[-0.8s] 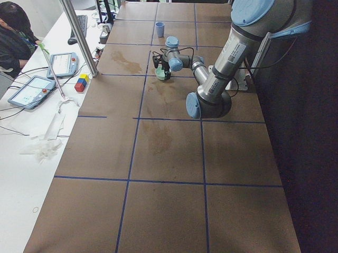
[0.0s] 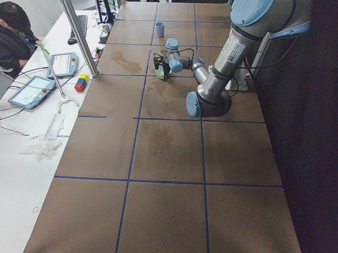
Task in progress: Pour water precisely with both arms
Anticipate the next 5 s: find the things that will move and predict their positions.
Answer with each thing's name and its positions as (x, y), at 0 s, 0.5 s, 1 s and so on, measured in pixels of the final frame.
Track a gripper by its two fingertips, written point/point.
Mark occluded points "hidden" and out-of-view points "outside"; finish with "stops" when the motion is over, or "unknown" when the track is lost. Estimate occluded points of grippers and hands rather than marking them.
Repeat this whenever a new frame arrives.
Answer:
light green bowl: (163, 73) (163, 72) (158, 71) (152, 79) (150, 93) (149, 111) hidden hidden hidden hidden hidden
robot's left gripper: (166, 79)/(165, 79) (165, 78)/(165, 78) (161, 76)/(161, 76) (154, 85)/(154, 84) (150, 100)/(150, 100) (150, 118)/(150, 118) (152, 141)/(152, 140) (150, 148)/(150, 147) (153, 147)/(153, 146) (156, 147)/(156, 147) (156, 149)/(156, 144)

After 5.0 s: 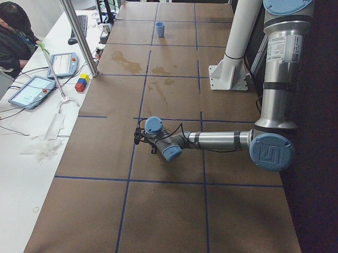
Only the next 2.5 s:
robot's left gripper: (156, 149)/(156, 143) (153, 152)/(156, 137) (142, 157)/(148, 142) (142, 163)/(149, 147) (147, 173)/(153, 155) (149, 177)/(154, 159)

